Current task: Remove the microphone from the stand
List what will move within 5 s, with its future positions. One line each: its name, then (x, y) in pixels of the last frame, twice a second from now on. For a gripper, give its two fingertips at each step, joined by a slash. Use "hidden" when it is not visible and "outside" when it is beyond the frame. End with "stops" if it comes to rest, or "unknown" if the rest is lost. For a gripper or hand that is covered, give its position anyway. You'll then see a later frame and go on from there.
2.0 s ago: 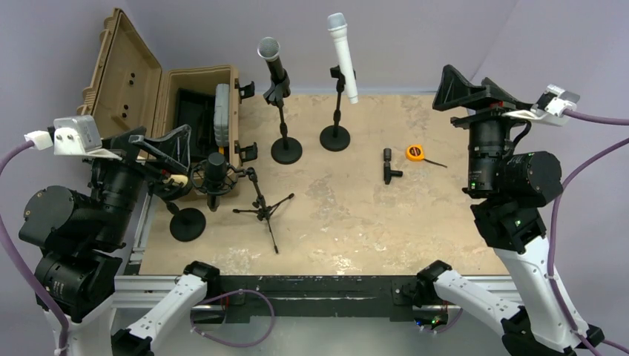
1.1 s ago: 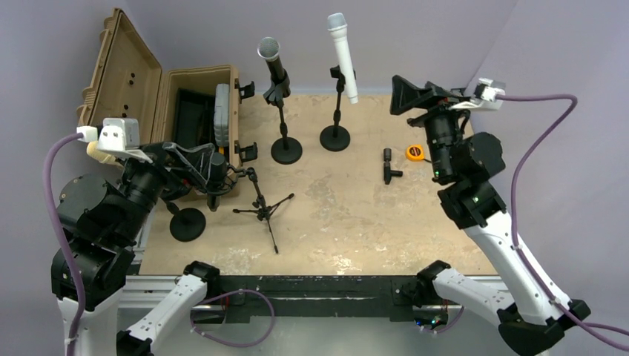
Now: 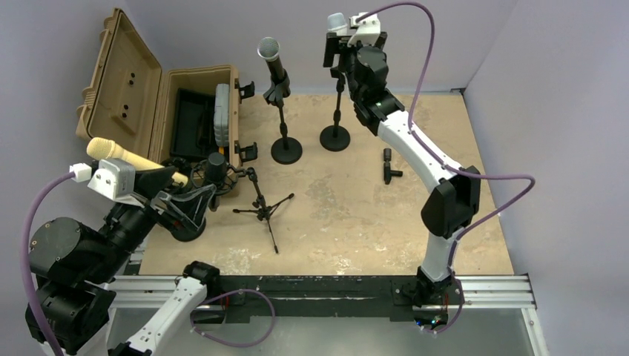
white microphone: (343, 57) (345, 57) (348, 62) (349, 84) (351, 108) (356, 130) (358, 136) stops
black round-base microphone stand: (337, 116) (337, 116) (336, 119) (338, 138) (346, 171) (345, 185) (344, 191) (344, 192) (344, 192) (344, 192) (352, 189)
robot's left gripper: (177, 167)/(214, 184) (198, 166)/(229, 189) (218, 161)/(245, 184) (273, 160)/(290, 183) (302, 163)/(320, 189) (322, 160)/(341, 189) (325, 135)/(341, 165) (338, 148)/(348, 173) (342, 150)/(348, 167) stops
robot's right gripper: (331, 42)/(363, 41) (338, 50)/(365, 48) (342, 52)/(353, 50) (337, 80)/(348, 75) (334, 110)/(343, 102) (341, 132)/(349, 123) (341, 137)/(349, 128) stops

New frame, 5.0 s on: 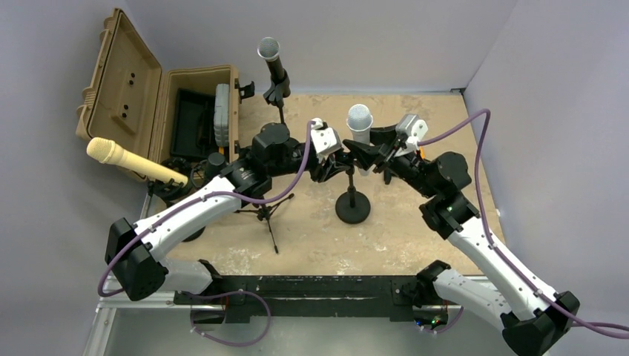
white microphone: (362, 137) (364, 137) (364, 137) (380, 126) (421, 118) (416, 150) (428, 161) (434, 176) (432, 176) (426, 172) (424, 170)
robot's left gripper: (343, 151)/(348, 164) (340, 149)/(347, 167) (341, 153)/(346, 165) (339, 152)/(345, 164) (337, 148)/(344, 160) (332, 128)/(350, 156) (270, 109)/(297, 144) (232, 127)/(265, 158) (234, 125)/(267, 157) (239, 125)/(271, 156) (241, 125)/(273, 156)
robot's right gripper: (345, 138)/(353, 128) (348, 138)/(356, 128) (348, 138)/(356, 128) (357, 124)/(366, 114) (421, 97)/(433, 96) (405, 134)/(412, 141) (428, 149)/(433, 157) (433, 169)/(435, 177) (428, 167)/(431, 178) (426, 158)/(434, 180) (431, 143)/(447, 166)

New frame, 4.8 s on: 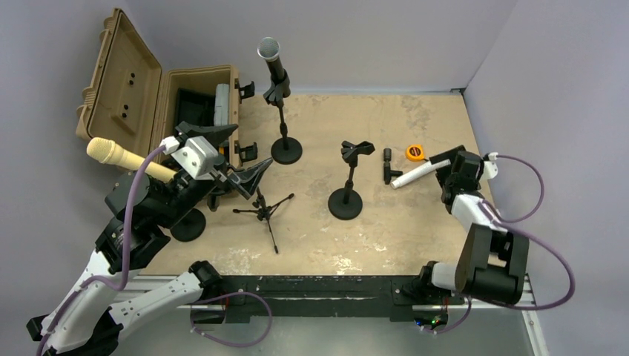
robot's left gripper: (240, 125)/(272, 156) (239, 124)/(272, 155) (216, 124)/(253, 149) (153, 132)/(198, 148) (145, 134)/(191, 147) (170, 129)/(214, 145) (189, 127)/(231, 147) (206, 127)/(245, 150) stops
robot's right gripper: (434, 157)/(446, 181) (426, 106)/(453, 115) (352, 96)/(375, 84) (240, 136)/(263, 122) (219, 154)/(240, 138) (268, 127)/(299, 120) (343, 105)/(374, 104) (339, 134)/(365, 130) (347, 138)/(363, 136) (345, 139)/(356, 138) (340, 149)/(351, 150)

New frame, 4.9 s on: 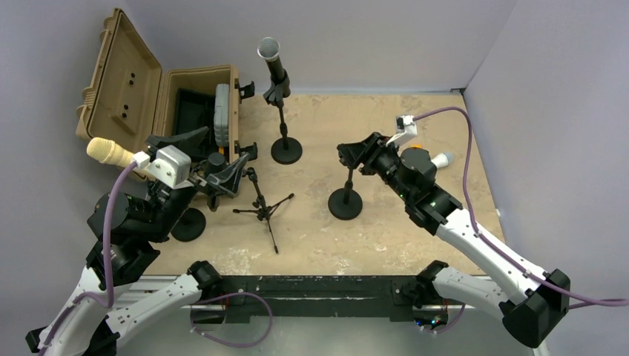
black round-base microphone stand: (348, 184) (346, 189) (344, 194) stops
black microphone: (214, 180) (214, 180) (214, 180) (214, 180) (214, 180) (214, 180) (214, 180) (216, 172) (237, 134) (345, 111) (397, 128)
robot's left gripper: (210, 127)/(248, 152) (212, 128)/(250, 153) (218, 129)/(254, 155) (216, 129)/(253, 155) (203, 130)/(241, 156) (174, 134)/(216, 155) (152, 138)/(195, 155) (155, 137)/(198, 153) (156, 137)/(199, 152) (160, 136)/(203, 150) (167, 133)/(210, 148)
robot's right gripper: (339, 148)/(350, 149) (341, 151)/(350, 153) (339, 172)/(347, 176) (336, 161)/(360, 164) (319, 140)/(345, 127) (213, 181)/(237, 153) (200, 174)/(223, 153) (206, 168)/(218, 157) (226, 118)/(240, 108) (350, 83)/(365, 83) (430, 120)/(440, 131)

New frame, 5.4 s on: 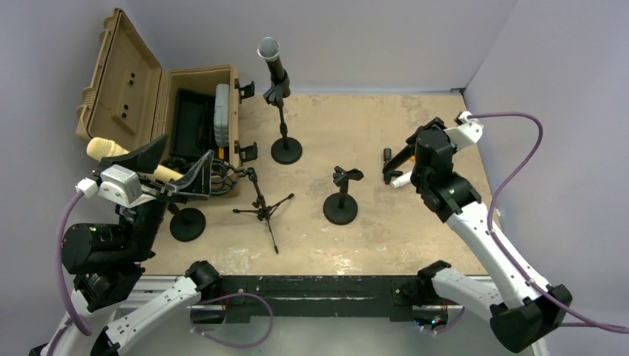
black microphone: (413, 148) (420, 162) (425, 175) (428, 184) (428, 189) (423, 185) (422, 188) (425, 195) (430, 204) hidden hidden
robot's left gripper: (169, 133)/(211, 148) (171, 133)/(213, 148) (174, 132)/(216, 149) (179, 132)/(220, 148) (182, 131)/(222, 148) (183, 131)/(223, 148) (184, 131)/(224, 149) (186, 131)/(226, 148) stops
robot's right gripper: (423, 128)/(434, 138) (423, 145)/(434, 153) (437, 153)/(446, 162) (451, 171)/(458, 182) (440, 171)/(446, 182) (437, 164)/(448, 183) (431, 143)/(450, 163) (328, 125)/(356, 123) (248, 211)/(268, 186) (240, 190)/(259, 179) (242, 179)/(254, 174)

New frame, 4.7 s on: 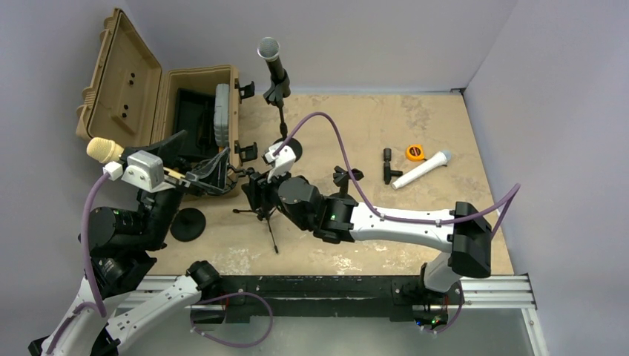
black tripod stand with shock mount: (246, 195) (253, 196) (261, 197) (260, 200) (259, 204) (257, 208) (253, 208) (255, 205) (254, 192) (249, 186) (242, 187)
robot's left gripper: (188, 130)/(228, 146) (188, 130)/(228, 146) (194, 129)/(233, 145) (198, 129)/(238, 145) (214, 129)/(251, 145) (208, 156)/(244, 166) (221, 165)/(256, 176) (227, 165)/(261, 176) (223, 162)/(257, 174) (213, 158)/(248, 171) (192, 164)/(227, 178)
robot's right gripper: (243, 185)/(258, 177) (247, 176)/(255, 171) (260, 174)/(262, 169) (251, 188)/(260, 169) (262, 198)/(278, 177) (252, 214)/(272, 201) (254, 207)/(275, 202) (257, 198)/(266, 192) (259, 182)/(261, 175) (260, 192)/(269, 170) (245, 186)/(257, 164)

